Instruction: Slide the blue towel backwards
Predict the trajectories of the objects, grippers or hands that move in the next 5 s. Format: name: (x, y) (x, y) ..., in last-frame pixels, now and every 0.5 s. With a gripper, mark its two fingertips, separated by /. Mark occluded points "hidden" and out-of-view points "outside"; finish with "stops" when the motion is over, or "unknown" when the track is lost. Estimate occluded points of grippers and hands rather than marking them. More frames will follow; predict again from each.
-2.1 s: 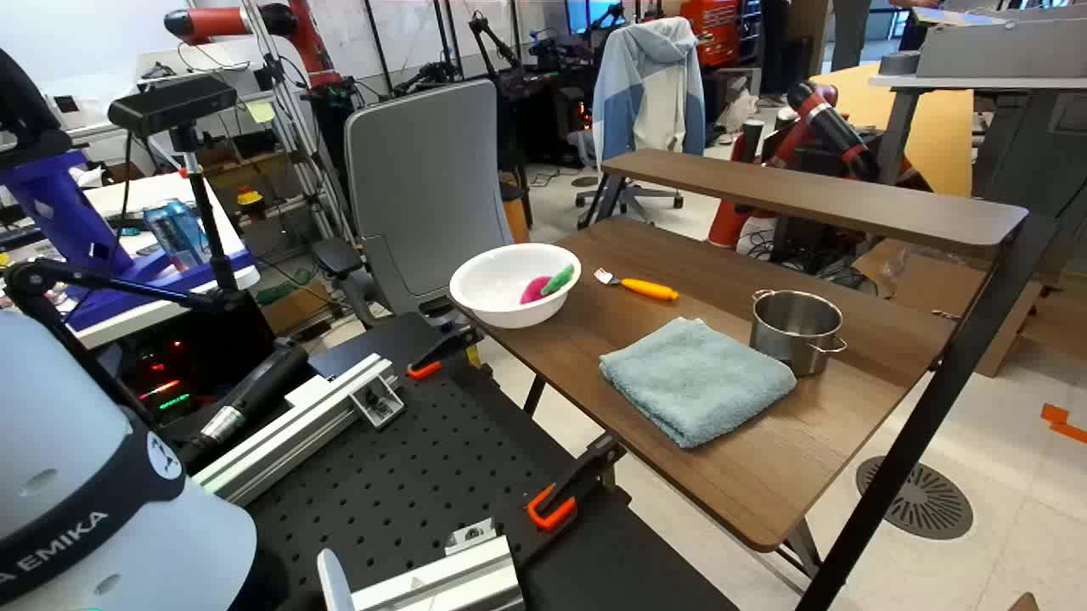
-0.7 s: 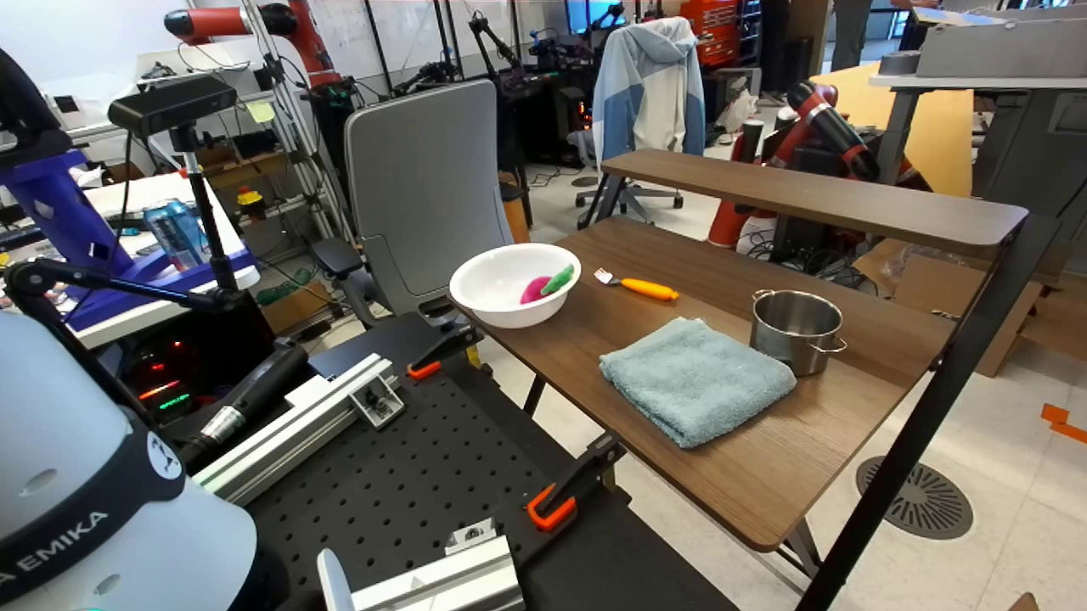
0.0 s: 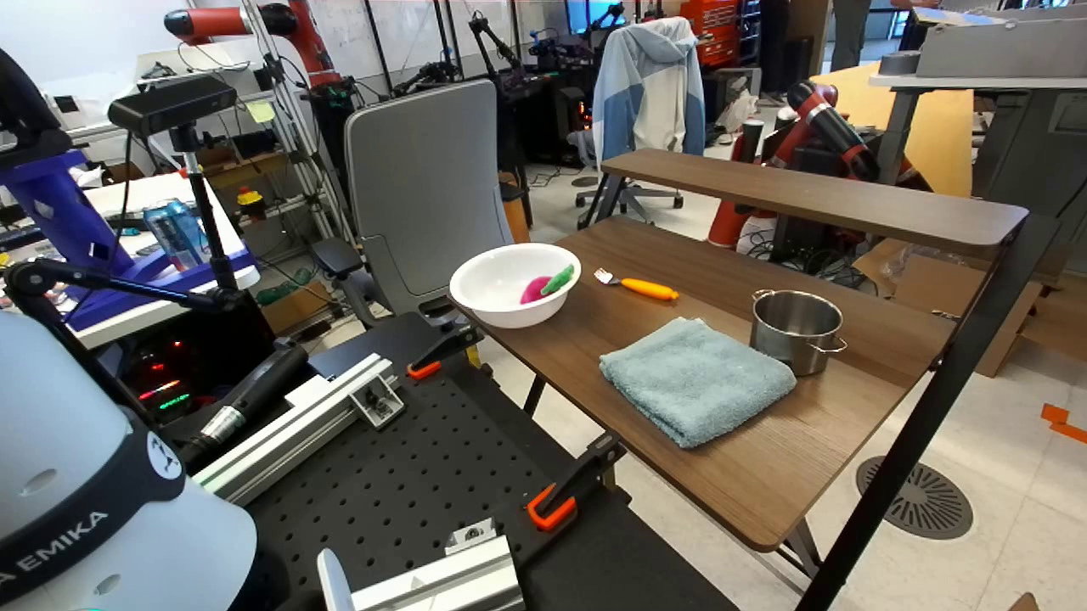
gripper: outside outside outside outside (634, 60)/(578, 72) (666, 139)/(609, 137) (705, 232)/(639, 213) (717, 295)/(651, 267) (712, 296)/(649, 268) (715, 336)/(659, 306) (715, 379)/(665, 345)

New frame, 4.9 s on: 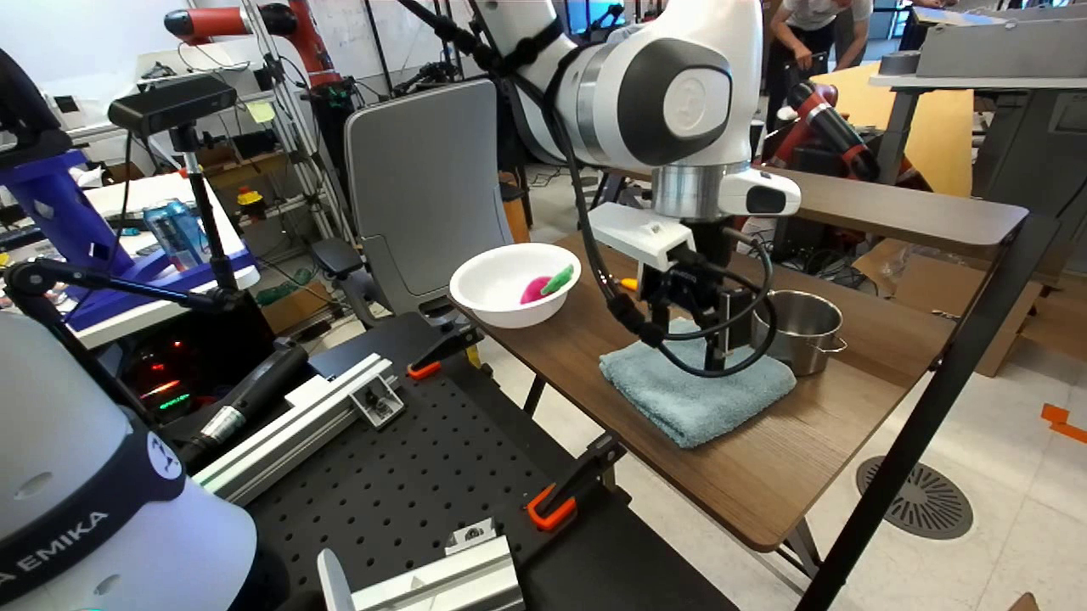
blue folded towel: (696, 380) (696, 380) (699, 371) (693, 352) (685, 332) (677, 312) (679, 308) (682, 304) (686, 301) (691, 299) (695, 297)
steel pot: (795, 333) (795, 333) (801, 328) (807, 317) stops
gripper: (713, 371)/(662, 338) (718, 395)/(672, 358) (719, 399)/(676, 361) (715, 375)/(672, 341) (705, 352)/(663, 324) (699, 326)/(658, 303) (712, 299)/(671, 280) (717, 306)/(676, 288) (729, 301)/(687, 284) (737, 299)/(695, 283) (748, 283)/(705, 268)

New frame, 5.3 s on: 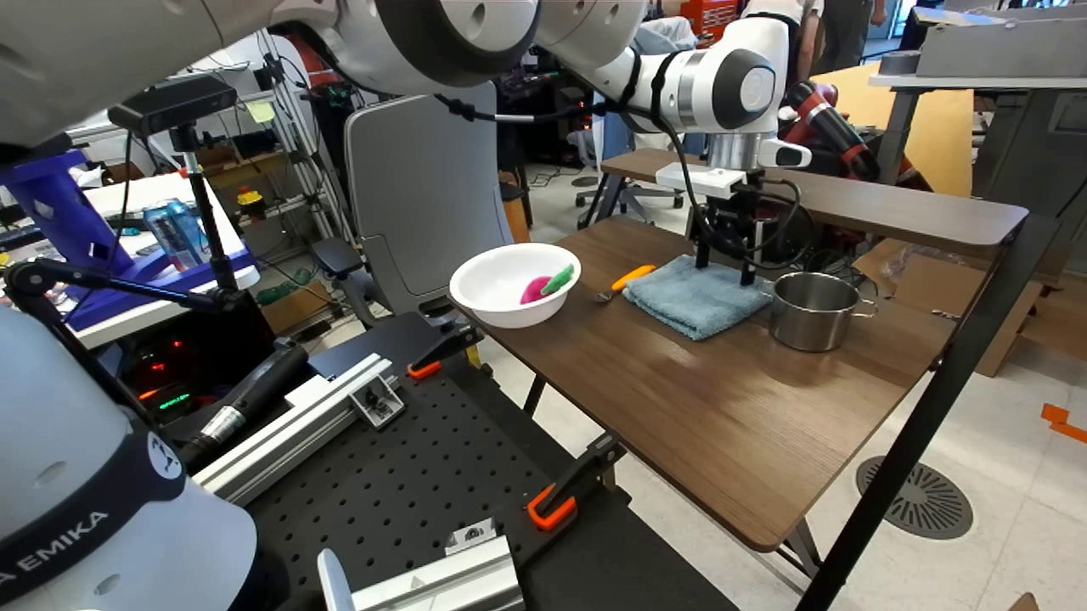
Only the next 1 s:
gripper: (746, 283)/(704, 268) (751, 269)/(709, 255) (749, 237)/(702, 227)

